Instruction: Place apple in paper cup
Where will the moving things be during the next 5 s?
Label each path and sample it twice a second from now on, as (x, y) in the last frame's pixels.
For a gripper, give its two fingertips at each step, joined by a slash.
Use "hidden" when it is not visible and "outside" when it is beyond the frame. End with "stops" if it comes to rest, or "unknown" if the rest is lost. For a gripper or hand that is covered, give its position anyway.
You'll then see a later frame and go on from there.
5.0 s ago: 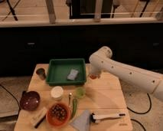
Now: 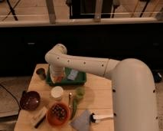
red apple: (58, 78) (58, 80) (59, 81) (59, 82) (59, 83) (59, 84) (59, 85) (59, 86) (59, 87) (59, 89) (59, 90)
robot's right gripper: (58, 82)/(57, 82) (58, 83)/(57, 84) (57, 85)/(56, 86) (57, 87)/(56, 88) (57, 89)/(56, 90) (57, 91)/(56, 92) (58, 92)/(57, 93) (59, 92)/(57, 94) (60, 93)/(57, 96) (62, 92)/(56, 97) (63, 91)/(55, 99)

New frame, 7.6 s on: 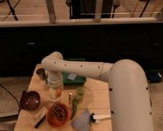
red apple: (57, 92) (57, 93) (56, 96) stops

